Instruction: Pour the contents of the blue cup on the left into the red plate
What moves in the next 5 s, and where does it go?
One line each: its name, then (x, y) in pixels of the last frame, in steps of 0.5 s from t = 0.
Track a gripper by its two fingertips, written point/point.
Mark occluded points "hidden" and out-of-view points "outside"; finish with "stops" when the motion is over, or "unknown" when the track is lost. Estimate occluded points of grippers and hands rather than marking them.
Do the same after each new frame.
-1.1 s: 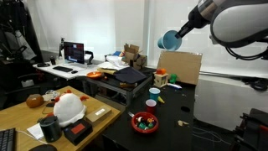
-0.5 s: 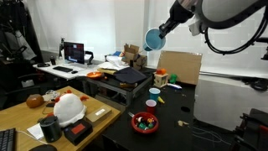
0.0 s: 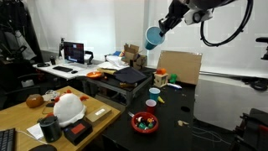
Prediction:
large blue plastic cup: (154, 38) (157, 45) (161, 59) (167, 75) (169, 87) (170, 96) (172, 105) (172, 109) stops
gripper: (162, 34)/(161, 34) (164, 42)/(164, 42) (170, 53)/(169, 53) (174, 71)/(173, 71) (176, 86)/(176, 86) (174, 97)/(174, 97) (178, 102)/(178, 102) (179, 107)/(178, 107) (179, 108)/(177, 108) (184, 106)/(176, 107) (186, 99)/(175, 101)

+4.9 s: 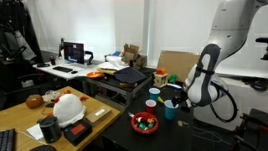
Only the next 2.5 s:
gripper: (186, 104)/(175, 105) (188, 85)/(176, 88) (182, 79)/(169, 83) (178, 72)/(165, 77) (177, 65)/(165, 69) (177, 61)/(164, 65)

